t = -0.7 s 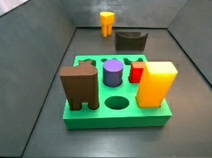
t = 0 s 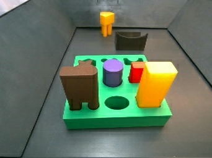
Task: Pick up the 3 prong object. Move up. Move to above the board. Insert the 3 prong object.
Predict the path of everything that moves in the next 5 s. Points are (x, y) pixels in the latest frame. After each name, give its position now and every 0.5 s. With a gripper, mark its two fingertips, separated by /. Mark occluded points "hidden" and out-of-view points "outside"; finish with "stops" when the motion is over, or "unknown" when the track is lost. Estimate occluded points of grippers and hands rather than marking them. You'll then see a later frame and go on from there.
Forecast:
orange three-prong peg: (107, 23) (107, 23) (107, 23) (107, 23) (106, 23) (106, 23) (106, 22) (106, 20) (106, 10) (109, 2) (111, 0)
gripper: (118, 4)/(99, 3) (117, 8)/(99, 7) (116, 14)/(99, 13) (116, 21)/(99, 20) (115, 22)/(99, 22) (111, 23)/(104, 23) (110, 22)/(103, 22) (111, 19)/(103, 19) (112, 10)/(104, 10) outside outside

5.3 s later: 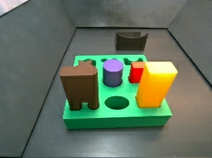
orange three-prong peg: hidden hidden hidden hidden hidden hidden hidden (102, 22) (102, 34) (108, 43) (108, 47)
gripper: outside outside outside outside outside outside outside (110, 11)/(95, 13) (110, 35)/(97, 37) (116, 42)/(104, 44) (116, 45)/(104, 47)

